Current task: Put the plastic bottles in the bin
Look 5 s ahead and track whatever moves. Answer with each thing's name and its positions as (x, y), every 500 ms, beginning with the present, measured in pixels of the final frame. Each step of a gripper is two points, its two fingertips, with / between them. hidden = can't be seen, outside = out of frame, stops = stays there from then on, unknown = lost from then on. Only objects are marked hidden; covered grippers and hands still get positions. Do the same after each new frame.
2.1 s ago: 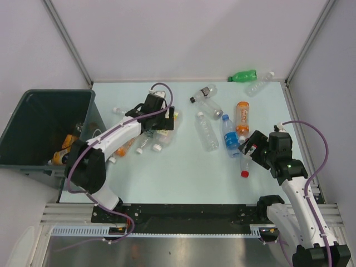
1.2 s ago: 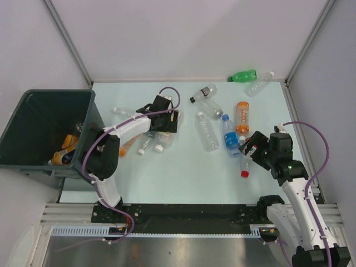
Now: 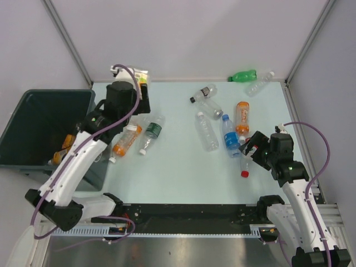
clear juice bottle with fruit label: (136, 97) (86, 86) (53, 97) (44, 107) hidden (67, 137) stops
robot's left gripper: (126, 101)/(146, 100) (78, 94)/(103, 88) (37, 109)/(64, 97) (31, 121)/(61, 107) (60, 104)/(89, 98) (116, 103)/(140, 106) (138, 119)/(159, 121) (148, 127)/(167, 129) (143, 131)/(159, 131) (148, 138)/(162, 138) (147, 134)/(159, 135)

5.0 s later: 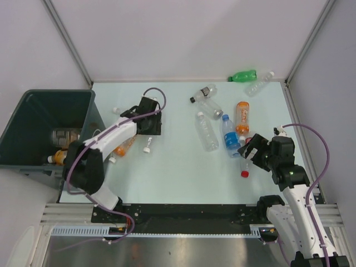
clear bottle with dark green label: (153, 129) (113, 101) (57, 85) hidden hidden (57, 156) stops
clear bottle with red label and cap: (247, 155) (247, 155) (247, 155) (247, 155) (247, 155) (247, 155) (248, 154) (242, 146) (220, 137) (200, 135) (184, 127)
robot's left gripper: (147, 133)/(158, 133) (111, 100)/(126, 98) (50, 101)/(68, 93) (26, 121)/(54, 104) (73, 100)/(100, 95) (138, 112)/(158, 118) (152, 128)/(169, 133) (158, 132)/(174, 137) (190, 142)/(201, 150) (205, 145)/(213, 152) (189, 141)/(198, 145)
robot's right gripper: (239, 150)/(255, 159) (239, 150)/(255, 159) (239, 150)/(255, 158) (240, 150)/(255, 159) (247, 146)/(263, 157) (246, 144)/(261, 154) (246, 146)/(257, 152) (250, 140)/(256, 144) (216, 133)/(220, 133) (201, 133)/(204, 132) (206, 129)/(218, 130)

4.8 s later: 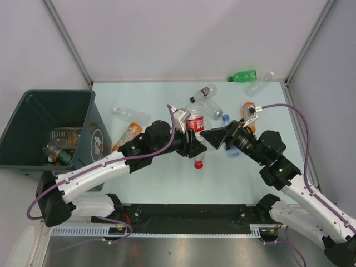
clear bottle with dark green label: (60, 155) (60, 155) hidden hidden hidden (47, 164) stops
clear bottle with red label and cap: (196, 134) (156, 110) (74, 87) (42, 110) (56, 149) hidden hidden (73, 149) stops
orange-labelled bottle: (249, 121) (249, 121) (249, 121) (249, 121) (249, 121) (249, 121) (249, 121) (249, 121) (247, 121) (246, 113) (229, 105)
robot's left gripper: (199, 144)/(206, 148) (155, 119)/(166, 121) (77, 98)/(92, 93) (40, 117)/(53, 108) (30, 129)/(53, 110) (66, 106)/(93, 99) (131, 113)/(150, 119) (145, 125)/(160, 129) (146, 127)/(160, 130) (142, 133)/(158, 132) (146, 131)/(161, 131)
robot's right gripper: (201, 131)/(211, 129) (223, 131)/(238, 137) (230, 135)/(246, 141) (231, 135)/(247, 142) (231, 135)/(248, 142) (236, 134)/(253, 142) (241, 133)/(258, 142) (245, 122)/(263, 129) (243, 128)/(257, 133) (245, 127)/(251, 129) (237, 114)/(243, 115)

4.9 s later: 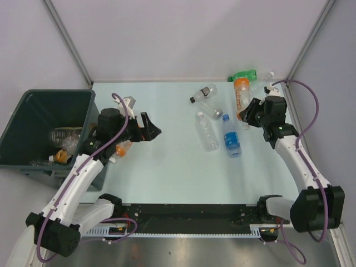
clear bottle with dark green label: (47, 164) (47, 164) (47, 164) (47, 164) (47, 164) (47, 164) hidden hidden hidden (56, 157) (56, 157)
orange-labelled bottle: (243, 102) (199, 112) (182, 119) (164, 121) (139, 106) (76, 95) (67, 116) (58, 136) (56, 140) stops
robot's left gripper: (145, 131)/(160, 131) (159, 124)/(170, 130) (167, 125)/(176, 133) (167, 124)/(171, 126) (140, 110)/(148, 111) (65, 99)/(76, 94) (25, 120)/(52, 100) (49, 102)/(78, 91) (121, 100)/(144, 104) (157, 121)/(172, 127) (160, 128)/(175, 132)
robot's right gripper: (242, 114)/(248, 116) (203, 126)/(207, 125) (179, 139)/(182, 137) (174, 144)/(181, 137) (183, 141)/(195, 135) (191, 142)/(206, 138) (192, 142)/(208, 139) (193, 143)/(209, 140) (199, 141)/(217, 140) (205, 139)/(224, 138) (201, 138)/(217, 137)

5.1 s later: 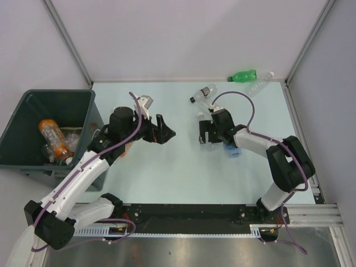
clear ribbed bottle with white cap: (205, 132) (205, 132) (194, 127) (183, 124) (172, 136) (166, 136) (127, 110) (74, 97) hidden hidden (73, 130)
robot's left gripper: (160, 129)/(175, 133) (160, 130)/(175, 133) (160, 130)/(175, 134) (167, 129)/(179, 133) (170, 121)/(179, 126) (163, 122)/(172, 125) (116, 95)/(132, 95) (46, 88)/(66, 77) (29, 99)/(55, 80) (60, 84)/(89, 76) (127, 105)/(148, 108)
robot's right gripper: (200, 139)/(216, 137) (202, 141)/(211, 140) (193, 139)/(202, 136) (185, 139)/(192, 134) (177, 151)/(181, 144) (176, 154)/(183, 142) (182, 149)/(193, 139) (185, 148)/(198, 140) (186, 146)/(200, 139) (192, 140)/(208, 136) (224, 134)/(243, 137)

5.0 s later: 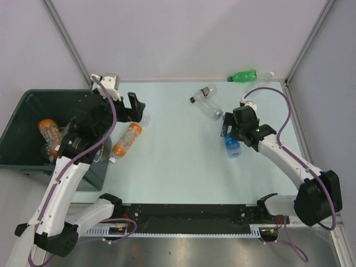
bottle with blue label and cap: (231, 137) (230, 137) (224, 134) (206, 127) (184, 133) (176, 132) (156, 119) (107, 100) (62, 101) (40, 124) (36, 142)
robot's left gripper: (122, 101)/(144, 104) (147, 122)/(162, 124) (150, 126)/(165, 128) (163, 127)/(176, 129) (174, 129)/(185, 133) (177, 129)/(183, 132) (154, 117)/(163, 118) (97, 87)/(110, 84) (42, 91)/(55, 83) (24, 103)/(47, 84) (50, 91)/(76, 79)
robot's right gripper: (224, 132)/(243, 135) (223, 143)/(241, 146) (226, 144)/(234, 146) (201, 142)/(208, 140) (186, 148)/(191, 144) (180, 154)/(188, 145) (182, 156)/(193, 146) (185, 154)/(196, 145) (187, 151)/(199, 143) (188, 151)/(200, 143) (195, 142)/(211, 139)

